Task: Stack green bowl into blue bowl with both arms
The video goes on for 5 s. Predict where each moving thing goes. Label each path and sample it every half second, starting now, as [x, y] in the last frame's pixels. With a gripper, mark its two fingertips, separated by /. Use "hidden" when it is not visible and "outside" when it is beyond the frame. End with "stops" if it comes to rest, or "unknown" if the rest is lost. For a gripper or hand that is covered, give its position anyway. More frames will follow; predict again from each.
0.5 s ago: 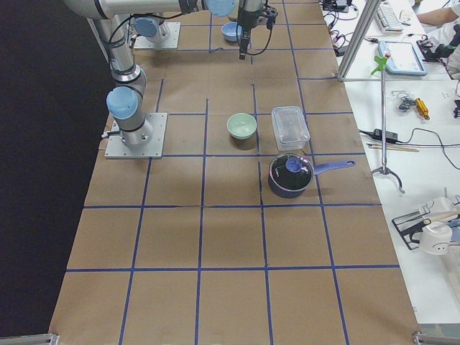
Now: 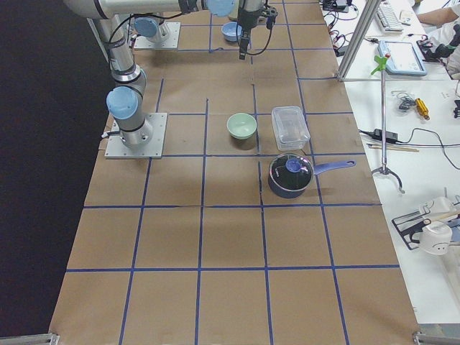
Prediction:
green bowl: [241, 126] [241, 126] [241, 126] [241, 126] [241, 126] [242, 125] [243, 122] [245, 119] [247, 115] [249, 100] [251, 86]
blue bowl: [233, 32] hidden hidden hidden hidden [234, 32] [241, 35] [248, 37] [255, 40] hidden hidden
left gripper: outside outside outside outside outside [231, 39]/[231, 36] [238, 41]/[238, 38] [246, 44]/[246, 41] [252, 47]/[252, 44] [252, 57]/[252, 54] [251, 66]/[251, 63]
right gripper: [242, 60]/[242, 55] [242, 81]/[242, 76] [242, 102]/[242, 98] [242, 121]/[242, 116] [242, 131]/[242, 126] [243, 138]/[243, 134] [244, 135]/[244, 131] [246, 131]/[246, 128] [247, 127]/[247, 124] [250, 113]/[250, 110] [252, 99]/[252, 97]

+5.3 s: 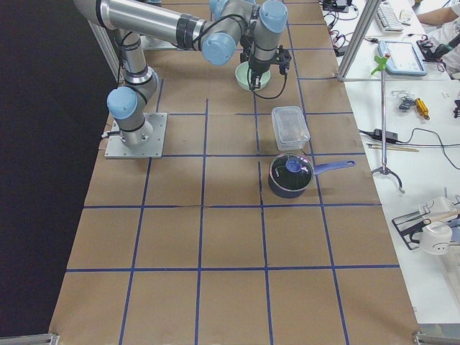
green bowl: [253, 75] [257, 69] [261, 62] [260, 63] [259, 65] [258, 66] [256, 69] stops
left gripper: [251, 73]/[251, 70] [251, 63]/[251, 60] [252, 53]/[252, 50] outside outside outside outside outside outside outside outside
right gripper: [254, 90]/[254, 87] [257, 82]/[257, 79] [260, 74]/[260, 71] [258, 74]/[259, 71] [257, 74]/[257, 71] [255, 74]/[255, 72] [254, 76]/[255, 74] [254, 77]/[255, 74] [259, 67]/[259, 63] [243, 62]/[243, 58] [227, 58]/[228, 54]

